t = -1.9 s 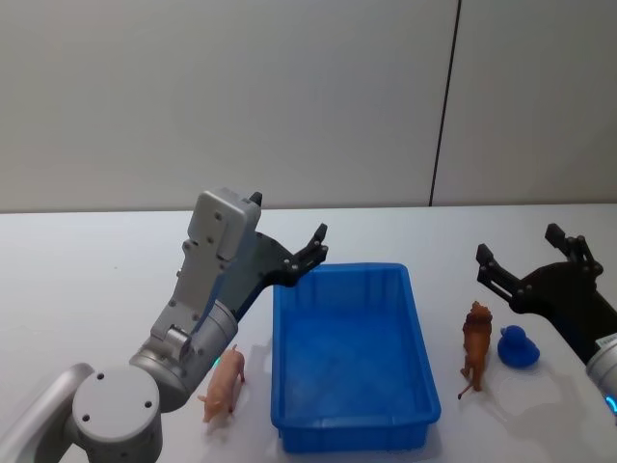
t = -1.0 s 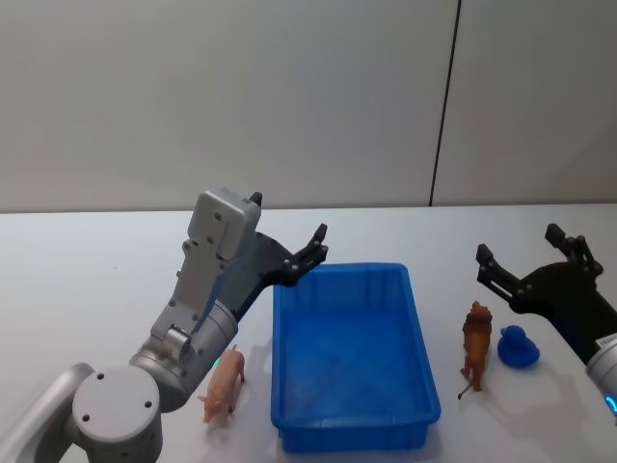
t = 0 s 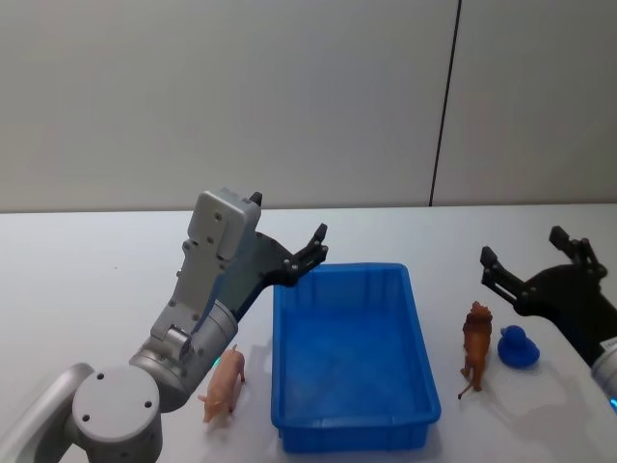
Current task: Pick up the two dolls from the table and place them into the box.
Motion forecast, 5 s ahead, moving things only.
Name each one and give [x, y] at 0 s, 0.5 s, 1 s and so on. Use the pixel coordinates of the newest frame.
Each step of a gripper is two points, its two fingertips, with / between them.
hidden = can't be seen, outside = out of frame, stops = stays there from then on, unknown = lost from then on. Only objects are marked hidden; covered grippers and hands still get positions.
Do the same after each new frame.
blue rubber duck: [518, 348] [518, 348] [518, 348] [518, 348] [518, 348] [513, 349] [510, 348] [515, 338] [527, 301] [522, 233] [478, 207]
robot's right gripper: [486, 256]/[551, 236] [547, 295]/[612, 276] [546, 330]/[605, 305] [528, 356]/[581, 329] [504, 365]/[553, 338] [491, 364]/[533, 341] [494, 362]/[519, 347] [497, 357]/[518, 345] [513, 310]/[531, 301] [508, 242]/[523, 235] [469, 215]/[479, 210]

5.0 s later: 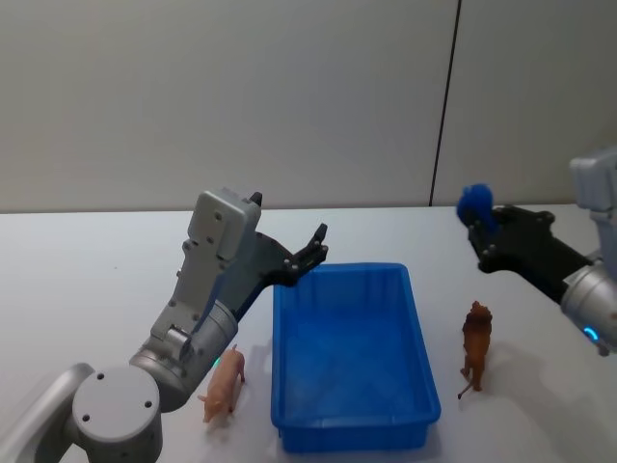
blue rubber duck: [478, 207] [433, 246] [388, 284] [353, 325] [333, 370] [328, 395] stops
robot's right gripper: [469, 215]/[479, 210] [407, 250]/[413, 246] [367, 302]/[373, 296] [344, 327]/[368, 305] [335, 340]/[375, 302] [381, 326]/[425, 293] [462, 332]/[512, 307] [509, 351]/[562, 328] [486, 374]/[536, 350] [473, 377]/[523, 358] [440, 373]/[489, 354]

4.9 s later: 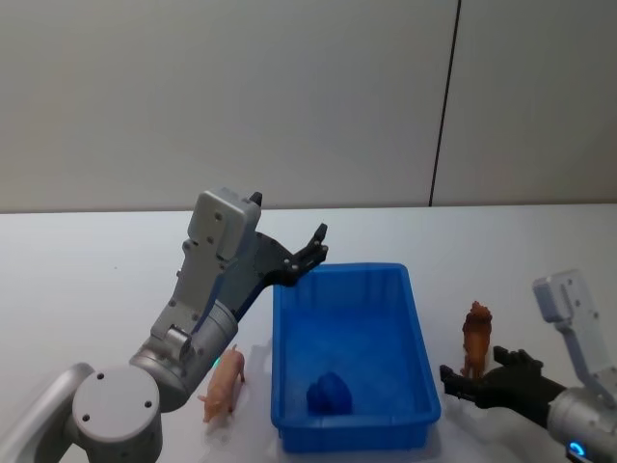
brown toy lion: [476, 343] [475, 342] [473, 340] [469, 337] [464, 327] [456, 296] [448, 264] [424, 282] [390, 333] [375, 353] [375, 353]
robot's right gripper: [444, 375]/[493, 355] [439, 367]/[490, 351] [444, 363]/[491, 350] [457, 359]/[481, 352] [463, 357]/[479, 352] [477, 322]/[494, 317] [459, 284]/[476, 276] [409, 290]/[423, 280] [351, 331]/[377, 307] [345, 326]/[387, 288] [397, 275]/[445, 243]

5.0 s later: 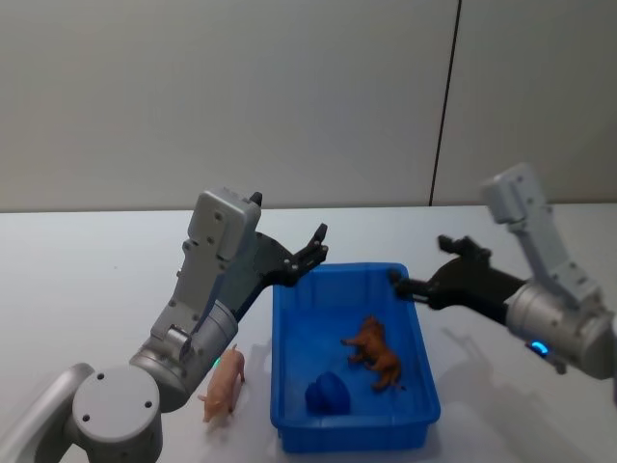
robot's left gripper: [259, 195]/[320, 226] [258, 200]/[318, 232] [238, 238]/[297, 270] [208, 306]/[267, 334] [175, 368]/[234, 390] [171, 364]/[227, 381] [196, 351]/[249, 370] [198, 360]/[251, 381] [194, 365]/[246, 387] [202, 370]/[235, 384] [207, 373]/[227, 382]
robot's right gripper: [397, 275]/[445, 243] [471, 234]/[527, 210] [565, 198]/outside outside outside outside stops

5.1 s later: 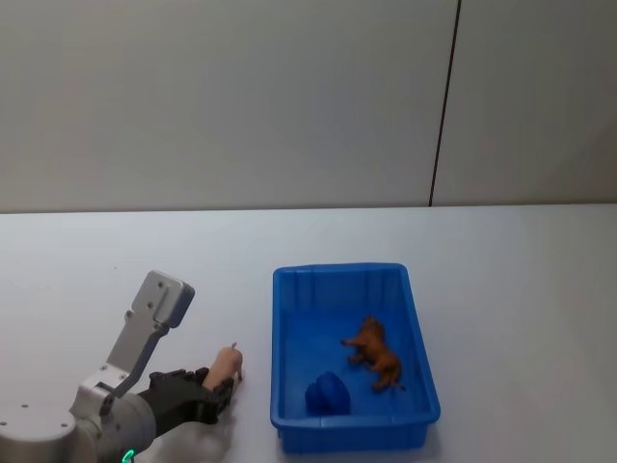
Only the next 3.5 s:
pink toy pig: [219, 377] [209, 337] [234, 299] [259, 261] [284, 223] [311, 235] [328, 260] [308, 341]
robot's left gripper: [207, 372]/[227, 381] [196, 333]/[217, 341] [200, 259]/[222, 266] [243, 197]/[265, 203] [271, 221]/[290, 228] [292, 243]/[309, 251] [318, 242]/[337, 252] [316, 239]/[352, 259]

